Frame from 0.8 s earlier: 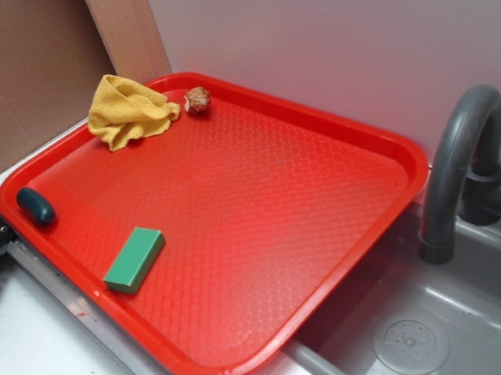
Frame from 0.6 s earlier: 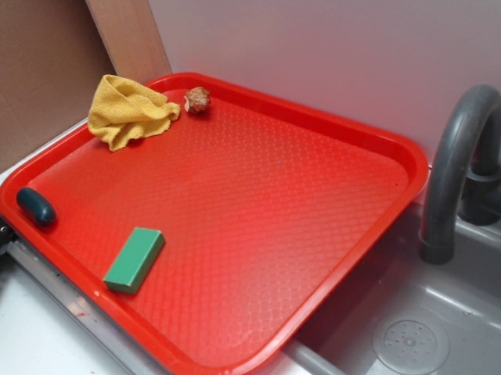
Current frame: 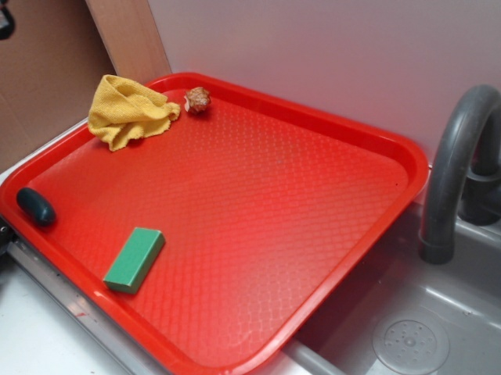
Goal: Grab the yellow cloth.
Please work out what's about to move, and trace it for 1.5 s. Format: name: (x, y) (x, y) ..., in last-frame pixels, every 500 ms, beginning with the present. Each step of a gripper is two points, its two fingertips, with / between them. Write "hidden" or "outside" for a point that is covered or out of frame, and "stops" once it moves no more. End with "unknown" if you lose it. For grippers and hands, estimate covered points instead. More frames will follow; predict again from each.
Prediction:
robot's right gripper: outside (44, 15)/(54, 41) (78, 58)/(88, 83) (106, 100)/(114, 125)

